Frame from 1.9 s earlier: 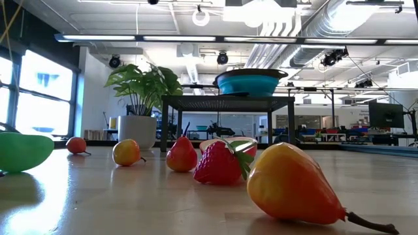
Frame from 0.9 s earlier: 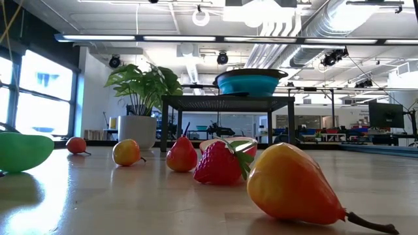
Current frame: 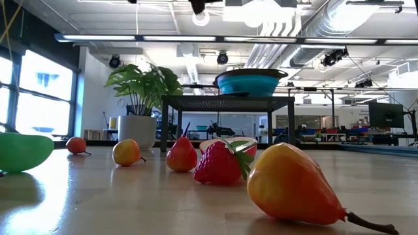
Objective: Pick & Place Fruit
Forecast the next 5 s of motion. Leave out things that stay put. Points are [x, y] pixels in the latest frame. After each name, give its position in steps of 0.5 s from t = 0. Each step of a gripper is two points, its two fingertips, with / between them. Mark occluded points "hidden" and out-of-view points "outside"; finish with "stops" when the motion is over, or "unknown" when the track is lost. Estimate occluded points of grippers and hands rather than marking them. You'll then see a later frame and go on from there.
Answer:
robot's right gripper: outside/[194, 2] [210, 30]/[214, 35] [225, 46]/[229, 51] [224, 71]/[228, 75] [231, 78]/[235, 81] [229, 78]/[235, 82] [231, 48]/[236, 53] [225, 24]/[228, 30] [219, 9]/[220, 12] outside outside

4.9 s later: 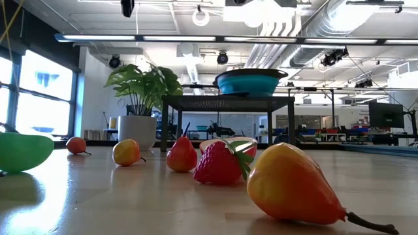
robot's left gripper: outside outside outside [97, 17]/[97, 17] [77, 64]/[77, 64] [74, 90]/[74, 90] [58, 100]/[58, 100] [54, 102]/[60, 99] [44, 106]/[66, 95] [55, 111]/[82, 102] [56, 120]/[86, 112]

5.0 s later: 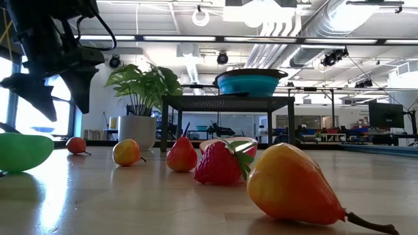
small red-orange pear: [76, 146] [76, 146] [76, 146] [76, 146] [76, 146] [73, 146] [72, 146] [78, 137] [88, 122] [115, 82] [138, 20]
robot's left gripper: [56, 120]/[86, 112] [42, 143]/[75, 135] [44, 143]/[74, 135] [62, 141]/[94, 133] [60, 153]/[94, 149] [61, 154]/[86, 151] [65, 154]/[82, 152] [60, 153]/[75, 152] [75, 138]/[89, 132] [120, 97]/[129, 83] [148, 39]/[151, 19]

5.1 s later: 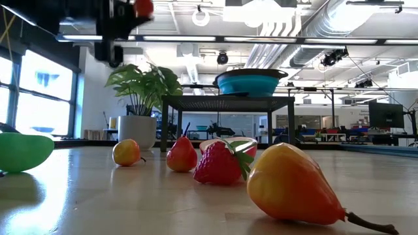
robot's left gripper: [153, 20]/outside outside outside outside outside outside outside stops

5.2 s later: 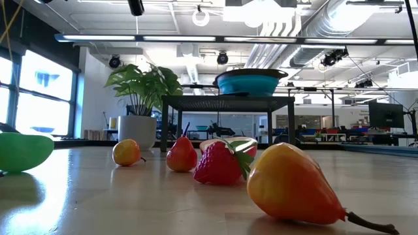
small red-orange pear: hidden hidden hidden [214, 37] [227, 51] hidden hidden hidden hidden hidden hidden
robot's right gripper: outside outside outside [201, 30]/[206, 33] [227, 56]/[233, 58] [235, 70]/[240, 71] [240, 82]/[245, 82] [239, 81]/[248, 81] [232, 52]/[238, 55] [224, 16]/[227, 19] outside

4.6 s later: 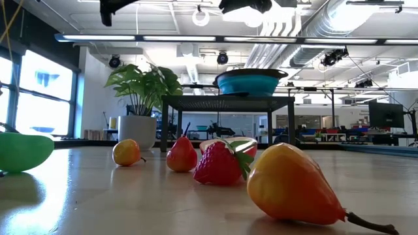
robot's left gripper: outside outside [144, 1]/outside [143, 7]/outside [142, 17]/outside [141, 22]/[144, 0] [141, 22]/[144, 0] [141, 22]/[144, 0] [140, 27]/[144, 5] [136, 38]/[141, 17] [135, 41]/[141, 21]
robot's right gripper: [222, 9]/[225, 13] outside outside outside outside outside [247, 36]/[251, 40] [222, 64]/[224, 67] [236, 107]/[236, 107] [224, 115]/[224, 115] [235, 112]/[235, 112]

